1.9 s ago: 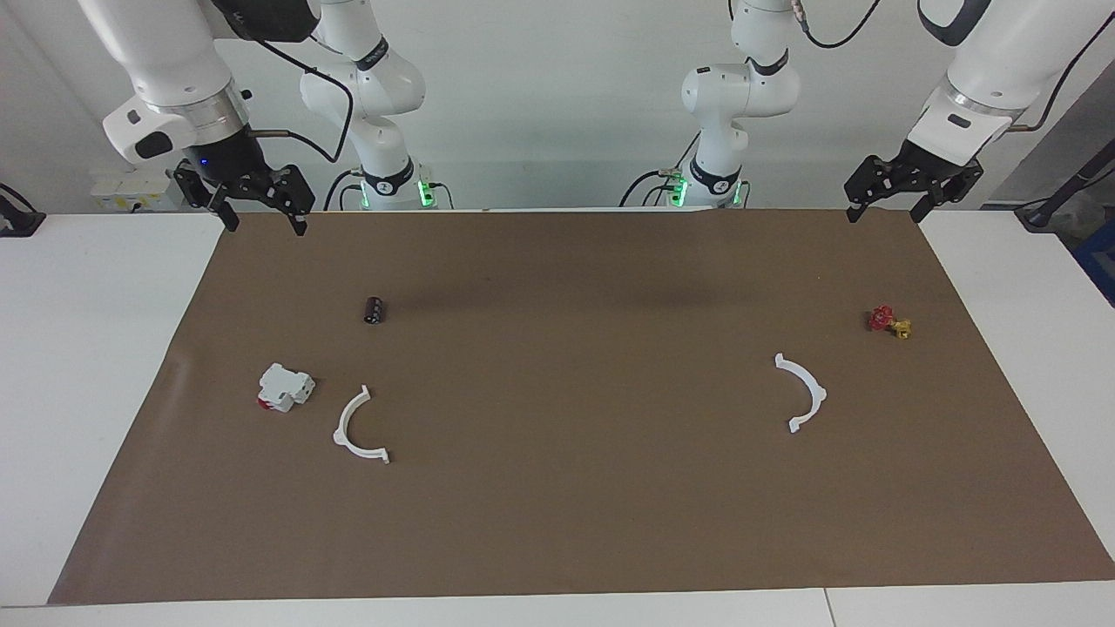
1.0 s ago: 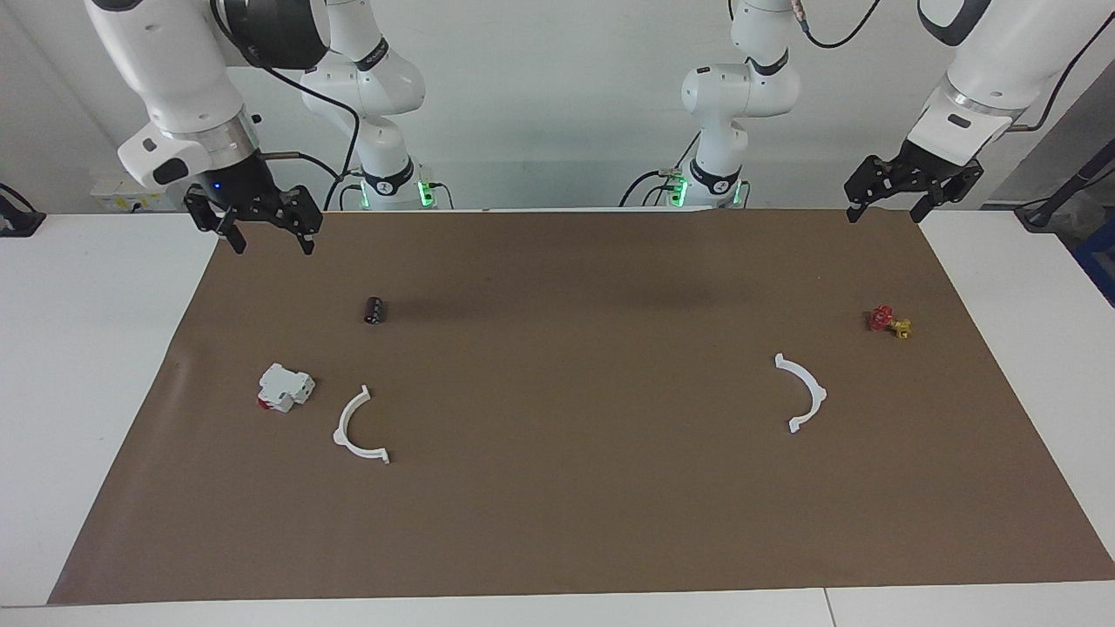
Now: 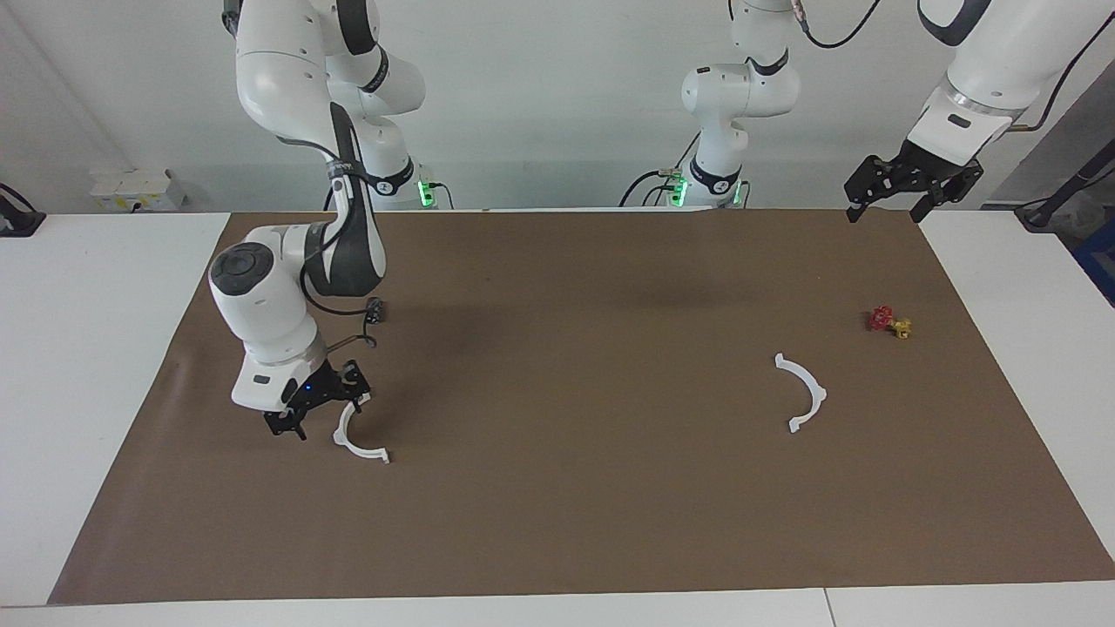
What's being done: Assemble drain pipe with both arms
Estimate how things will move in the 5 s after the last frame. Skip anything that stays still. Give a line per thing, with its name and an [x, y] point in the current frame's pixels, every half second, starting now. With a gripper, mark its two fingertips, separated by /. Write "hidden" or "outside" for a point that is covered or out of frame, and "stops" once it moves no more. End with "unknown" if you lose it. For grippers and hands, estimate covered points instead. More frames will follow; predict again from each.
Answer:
white half-ring pipe clamp: [357, 427] [357, 427] [362, 422] [394, 403] [499, 369] [540, 358] [550, 354] stops
robot's left gripper: [856, 216]/[916, 216] [856, 216]/[916, 216] [856, 216]/[916, 216] [856, 216]/[916, 216] [856, 216]/[916, 216] [851, 216]/[911, 216] [851, 235]/[911, 234] [835, 284]/[889, 283] [826, 342]/[874, 340] [814, 382]/[857, 379] [808, 396]/[847, 394]
robot's right gripper: [310, 444]/[358, 420] [322, 452]/[359, 432] [338, 444]/[354, 436] [380, 413]/[392, 409] [482, 366]/[494, 365] [522, 364]/[533, 362] [532, 360]/[542, 359] [534, 361]/[545, 359] [525, 361]/[554, 357] [464, 337]/[517, 335] [346, 304]/[402, 311]

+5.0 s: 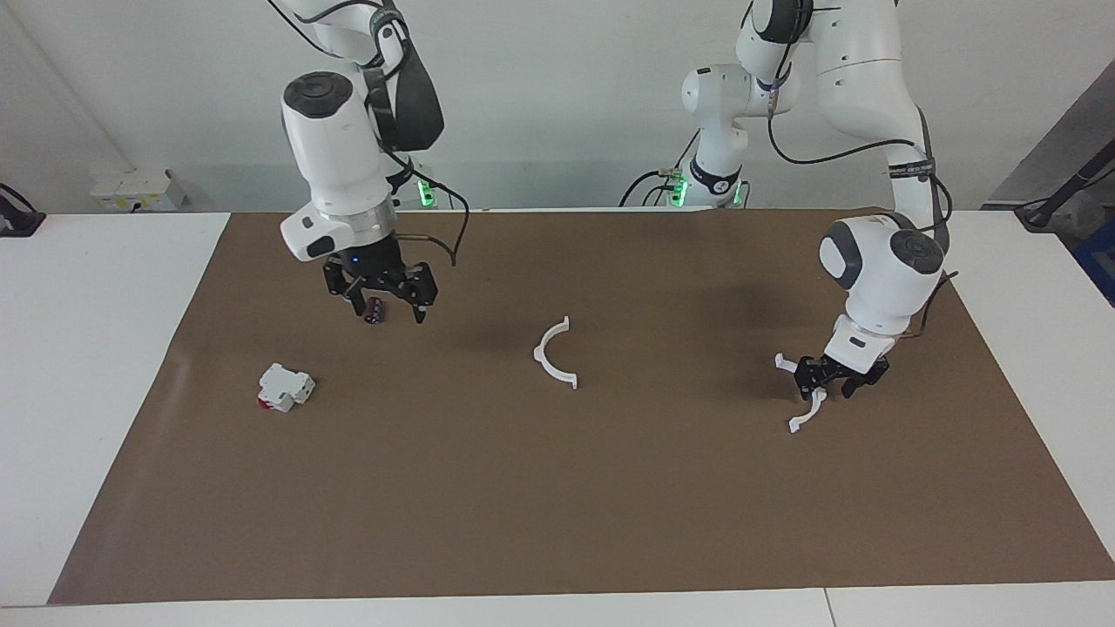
white half-ring pipe clamp: [805, 390] [805, 390] [805, 390] [805, 392] [802, 395] [732, 380] [684, 372] [635, 362] [605, 356] [598, 354] [592, 352]
robot's left gripper: [808, 396]/[847, 394] [809, 397]/[844, 394] [809, 397]/[841, 395] [815, 398]/[830, 397] [815, 399]/[826, 399] [745, 384]/[756, 385] [673, 370]/[683, 371] [631, 357]/[641, 357] [610, 359]/[620, 359] [607, 358]/[617, 358] [601, 356]/[611, 355]
robot's right gripper: [350, 306]/[406, 313] [259, 232]/[322, 238] [245, 215]/[309, 221] stops

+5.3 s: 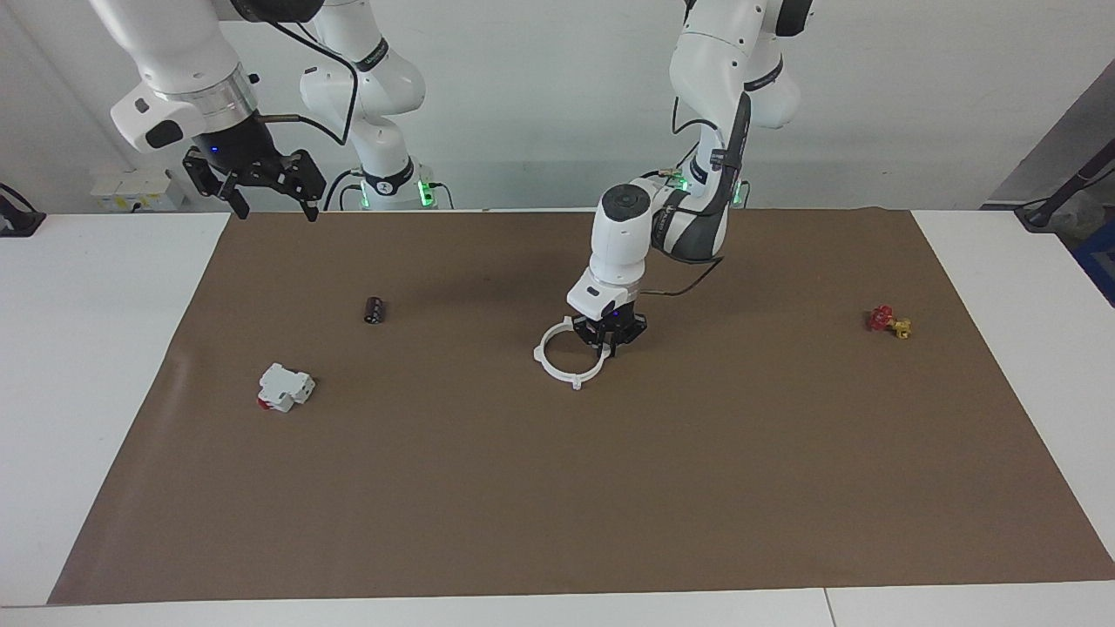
robot's left gripper: [600, 355]/[610, 355] [600, 355]/[610, 355] [600, 355]/[610, 355] [600, 355]/[610, 354] [600, 355]/[610, 354] [588, 352]/[622, 350] [590, 352]/[635, 348] [639, 333]/[687, 329] [707, 315]/[759, 313] [794, 289]/[848, 291] [859, 246]/[919, 250]

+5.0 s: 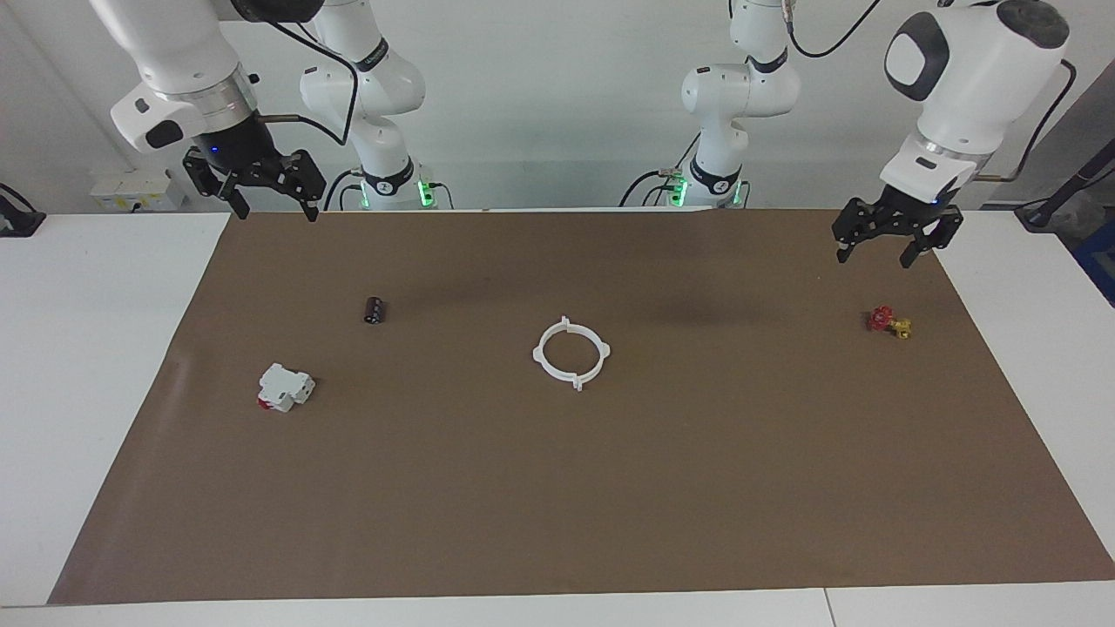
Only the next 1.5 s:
robot's left gripper: [856, 248]/[917, 252] [873, 226]/[937, 231] [867, 225]/[931, 230] [860, 220]/[920, 224]

